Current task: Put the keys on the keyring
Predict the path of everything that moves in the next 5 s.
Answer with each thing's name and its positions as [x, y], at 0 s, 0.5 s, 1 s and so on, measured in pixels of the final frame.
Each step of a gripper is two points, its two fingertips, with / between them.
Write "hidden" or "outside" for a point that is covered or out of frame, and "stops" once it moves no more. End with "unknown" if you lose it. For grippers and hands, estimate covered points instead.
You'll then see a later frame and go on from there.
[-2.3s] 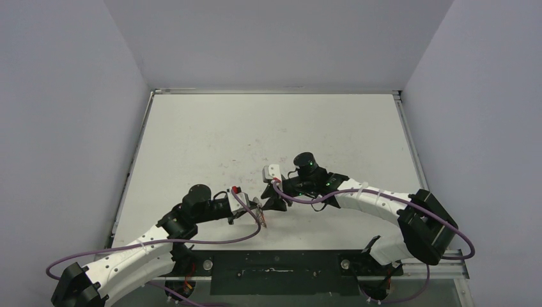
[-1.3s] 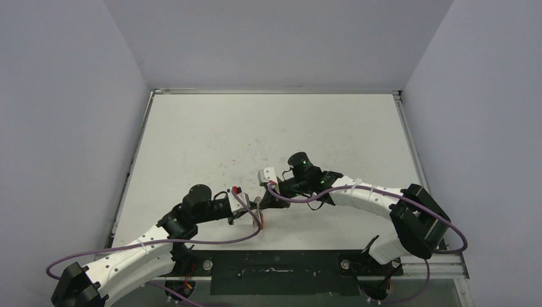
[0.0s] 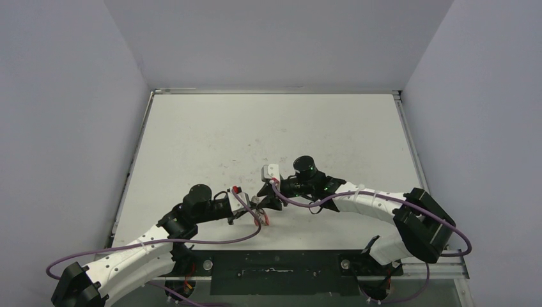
robot's left gripper: [257, 204]/[257, 206] [256, 205]/[257, 207] [256, 204]/[257, 206] [256, 204]/[257, 206] [253, 197]/[256, 206] [252, 203]/[253, 213] [257, 205]/[260, 217] [254, 203]/[261, 217] [258, 201]/[264, 212] [258, 205]/[261, 209] [256, 206]/[259, 211]
robot's right gripper: [257, 205]/[257, 196] [257, 207]/[257, 198] [259, 211]/[258, 204] stops

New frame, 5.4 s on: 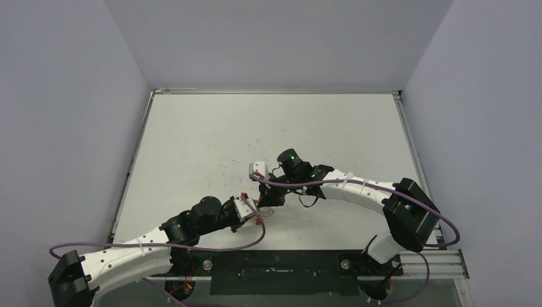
metal keyring with red handle: [261, 206] [259, 202] stops
key with red tag: [259, 219] [262, 215] [264, 212] [265, 210] [265, 209] [266, 208] [265, 209] [262, 213] stops
robot's left gripper: [254, 209]/[256, 213] [255, 210]/[256, 212] [245, 200]/[252, 205] [246, 198]/[253, 203] [253, 197]/[258, 201] [254, 196]/[261, 201] [257, 197]/[258, 198] [254, 197]/[255, 198] [252, 199]/[253, 200] stops
robot's right gripper: [258, 204]/[258, 203] [260, 199]/[261, 198] [259, 198]/[259, 197] [259, 197]/[260, 196] [260, 196]/[260, 195] [260, 196]/[260, 195] [260, 195]/[260, 194] [260, 194]/[260, 193] [258, 197]/[259, 196] [263, 202]/[266, 187] [255, 198]/[254, 183]

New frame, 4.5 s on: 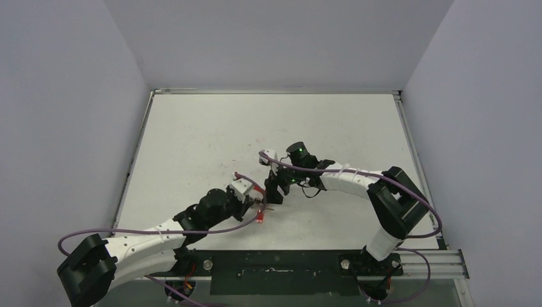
robot's right gripper: [262, 201]/[265, 186] [254, 198]/[254, 184] [254, 203]/[252, 192] [263, 210]/[259, 204] [281, 225]/[270, 216] [289, 217]/[267, 198] [279, 152]/[284, 127] [275, 176]/[289, 155] [255, 200]/[254, 178] [254, 208]/[250, 193] [255, 210]/[252, 201]

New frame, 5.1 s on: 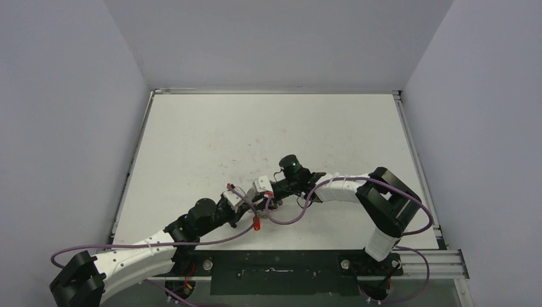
key with red tag: [257, 222] [256, 221] [257, 219] [260, 217] stops
robot's left gripper: [250, 204]/[251, 205] [250, 204]/[251, 206] [246, 193]/[253, 203] [252, 192]/[256, 202] [256, 199]/[258, 205] stops
robot's right gripper: [254, 208]/[252, 202] [252, 205]/[251, 203] [257, 199]/[256, 197] [259, 202]/[259, 200] [259, 202]/[259, 200] [260, 203]/[259, 201] [261, 201]/[260, 185] [263, 201]/[262, 194] [262, 200]/[259, 190] [262, 199]/[261, 197] [263, 200]/[263, 198]

